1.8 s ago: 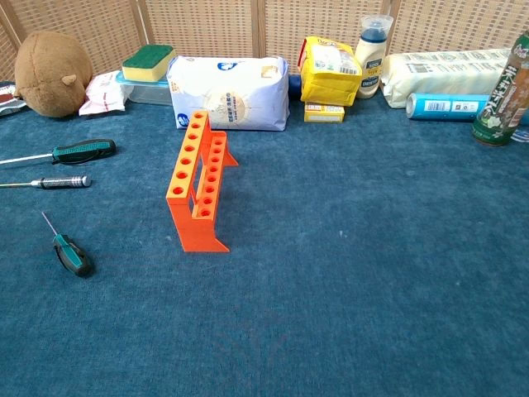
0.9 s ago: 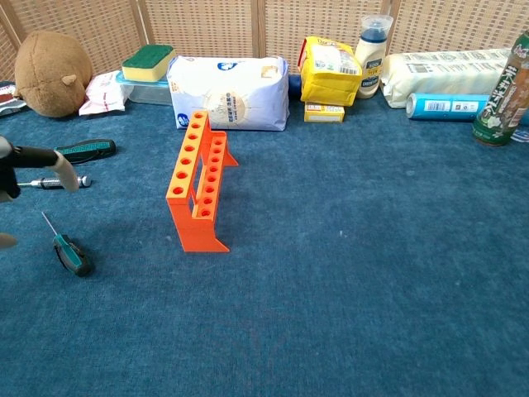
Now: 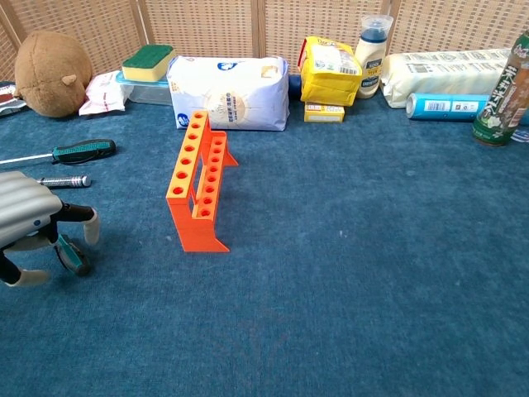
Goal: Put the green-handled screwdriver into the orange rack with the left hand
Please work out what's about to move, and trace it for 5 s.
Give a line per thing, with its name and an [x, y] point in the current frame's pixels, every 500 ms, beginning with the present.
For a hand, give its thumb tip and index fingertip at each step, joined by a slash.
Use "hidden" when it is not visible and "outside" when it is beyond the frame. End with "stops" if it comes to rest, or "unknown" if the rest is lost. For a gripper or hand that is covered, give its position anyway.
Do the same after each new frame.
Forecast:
green-handled screwdriver: [69, 249] [69, 249] [69, 250] [74, 247] [57, 213] [36, 168] [18, 111] [26, 79] [62, 62] [90, 73] [109, 85]
left five-fingered robot hand: [46, 276]/[92, 241] [55, 269]/[89, 251] [63, 272]/[91, 258] [65, 267]/[90, 256] [45, 237]/[69, 222] [19, 192]/[38, 165] outside [7, 56]/[17, 12] [37, 44]/[37, 1] [69, 56]/[72, 16] [92, 70]/[96, 33]

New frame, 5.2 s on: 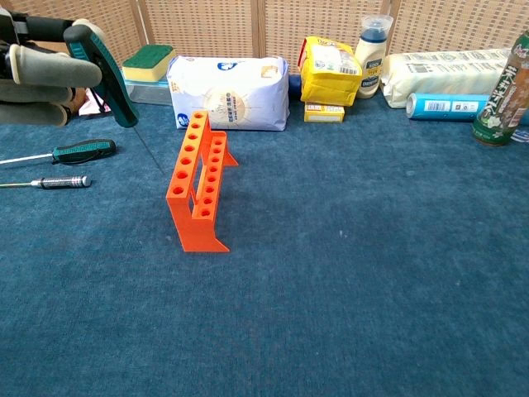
green-handled screwdriver: [112, 89] [123, 99] [131, 108] [141, 118] [148, 123] [154, 135] [157, 146] [161, 157] [164, 164] [170, 167] [172, 169]
left five-fingered robot hand: [98, 75]/[102, 40] [112, 87]/[115, 53] [122, 96]/[125, 63] [133, 108]/[136, 74] [140, 113]/[143, 80] [147, 125]/[149, 92] [151, 137]/[154, 106] [156, 150]/[158, 119] [147, 145]/[156, 109] [122, 116]/[145, 73] outside

